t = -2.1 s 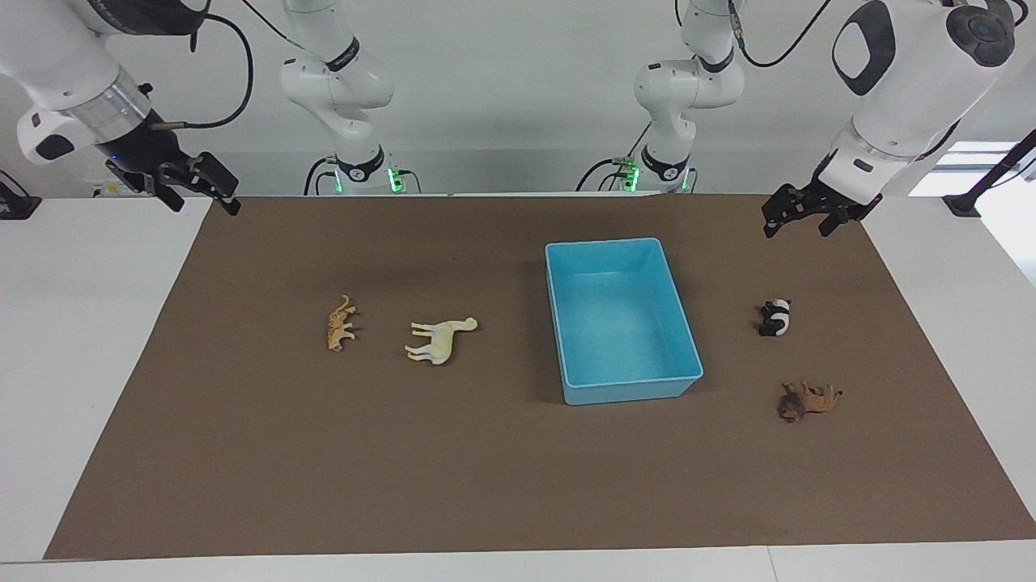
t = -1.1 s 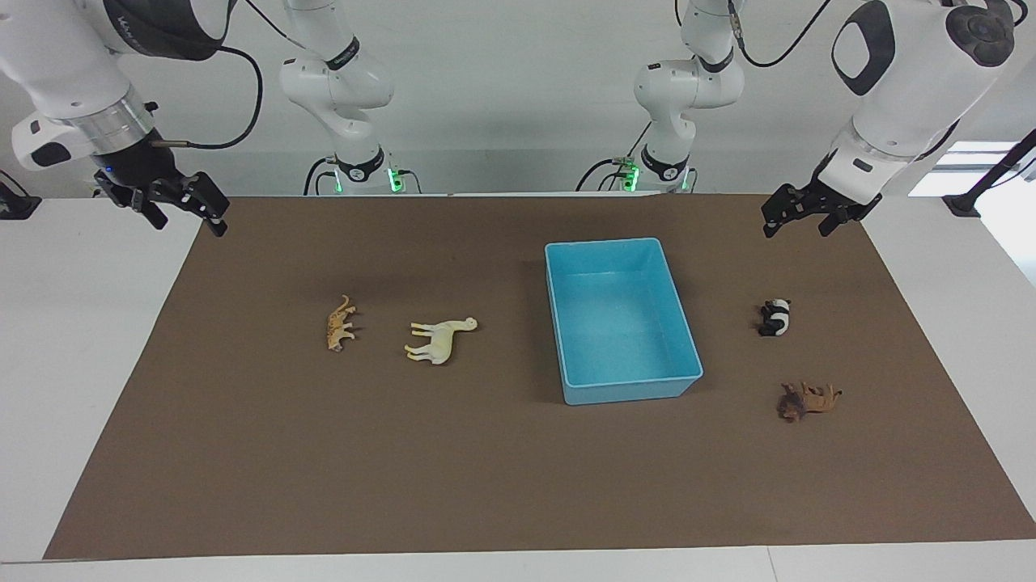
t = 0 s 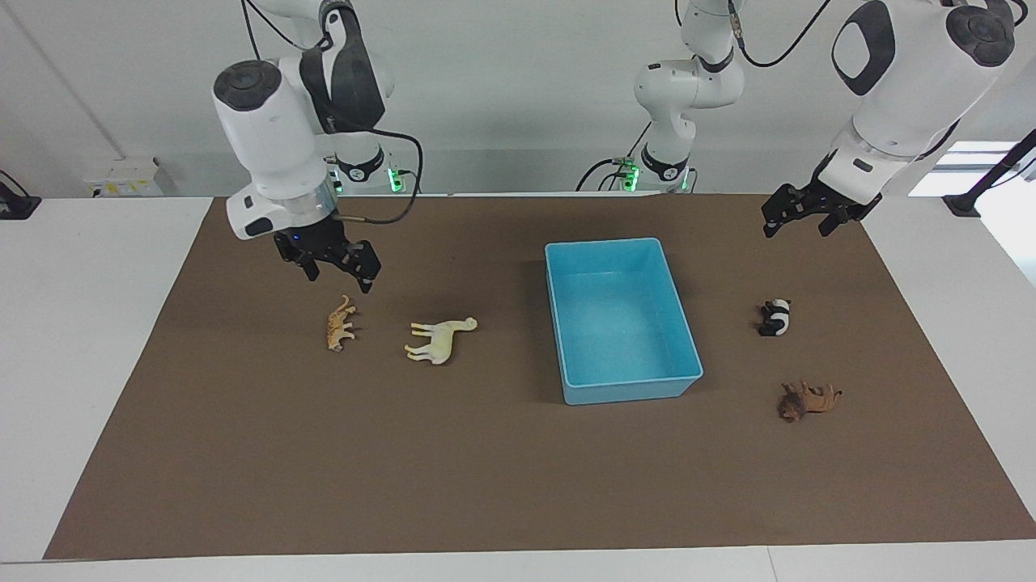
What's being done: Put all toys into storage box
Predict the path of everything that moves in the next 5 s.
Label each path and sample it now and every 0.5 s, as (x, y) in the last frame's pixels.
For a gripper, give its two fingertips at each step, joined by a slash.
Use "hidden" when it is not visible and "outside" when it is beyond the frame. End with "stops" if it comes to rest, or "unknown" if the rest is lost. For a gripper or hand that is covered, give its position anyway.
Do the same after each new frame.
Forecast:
cream toy llama: (439, 339) (439, 339) (439, 339) (439, 339) (439, 339) (439, 339) (439, 339) (439, 339) (437, 341) (429, 343) (402, 332)
robot's left gripper: (771, 233)/(823, 230) (771, 233)/(823, 230) (771, 233)/(823, 230) (771, 233)/(823, 230) (771, 233)/(823, 230) (771, 233)/(823, 230) (767, 237)/(817, 232) (780, 285)/(826, 282) (782, 321)/(825, 318) (757, 321)/(799, 320) (764, 325)/(791, 324)
robot's right gripper: (312, 277)/(361, 288) (358, 308)/(402, 322) (384, 327)/(425, 342) (406, 324)/(444, 343) (406, 328)/(441, 347) (403, 328)/(443, 342) (405, 326)/(446, 336) (413, 337)/(454, 345) (419, 342)/(449, 348) (422, 348)/(440, 351) (370, 327)/(391, 332)

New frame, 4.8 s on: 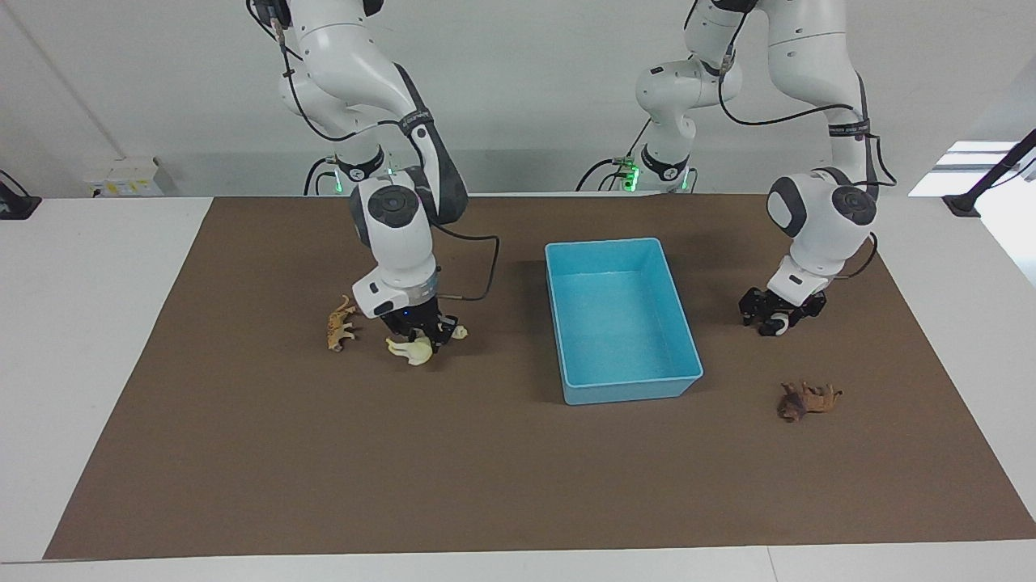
cream toy llama: (422, 344) (363, 309) (360, 297) (390, 288) (476, 281) (581, 287) (602, 298) stops
black and white toy panda: (775, 317) (778, 309) (689, 292) (653, 312) (633, 323) stops
brown toy lion: (808, 401) (808, 401) (808, 401) (808, 401) (808, 401) (808, 401) (808, 401) (810, 404) (810, 400) (751, 353) (673, 338)
robot's left gripper: (753, 325)/(790, 325) (777, 317)/(795, 314) (662, 296)/(679, 289) (684, 307)/(717, 284) (833, 350)/(835, 315) (851, 408)/(825, 369) (838, 423)/(812, 385) (827, 421)/(809, 388) (825, 403)/(819, 386) (730, 345)/(730, 327) (643, 347)/(648, 323)
robot's right gripper: (391, 340)/(412, 345) (351, 307)/(374, 311) (344, 300)/(368, 304) (349, 299)/(373, 303) (477, 274)/(501, 277) (590, 297)/(611, 299) (594, 279)/(633, 288) (468, 281)/(520, 295) (334, 357)/(385, 358) (300, 350)/(347, 347) (314, 343)/(360, 337)

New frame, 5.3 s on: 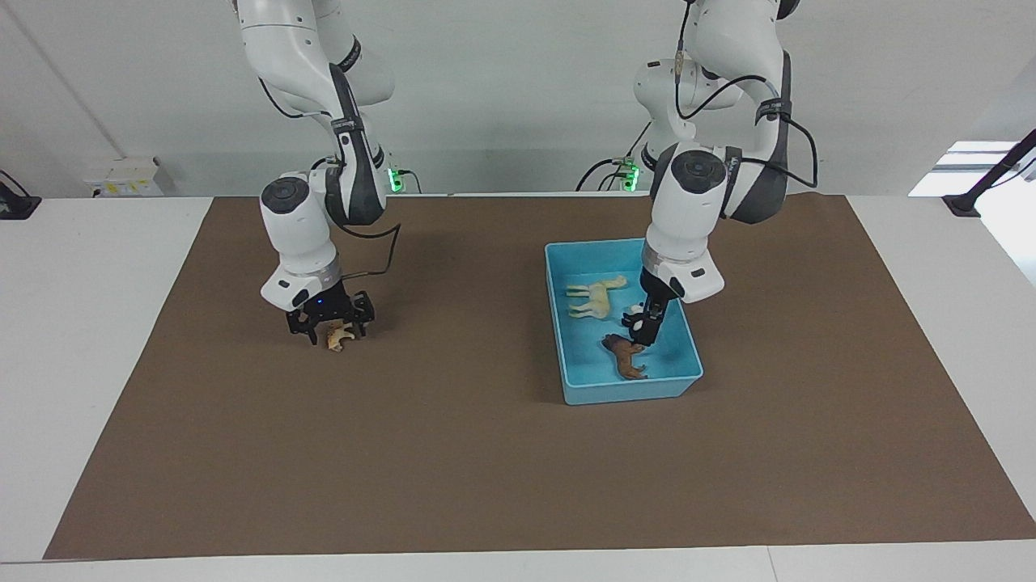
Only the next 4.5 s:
orange toy tiger: (340, 325) (342, 328) (367, 324) (505, 286) (590, 298) (619, 320) stops
robot's left gripper: (662, 337)/(672, 301) (747, 268)/(785, 243) (754, 245)/(804, 236) (750, 247)/(797, 240) (748, 234)/(798, 231) (751, 223)/(801, 222) (757, 225)/(810, 225) stops
robot's right gripper: (317, 342)/(362, 334) (328, 344)/(354, 339) (355, 337)/(383, 333) (507, 292)/(538, 289) (586, 305)/(613, 304) (573, 294)/(620, 295) (397, 324)/(457, 324) (205, 313)/(271, 315) (186, 234)/(245, 238) (191, 245)/(247, 249)

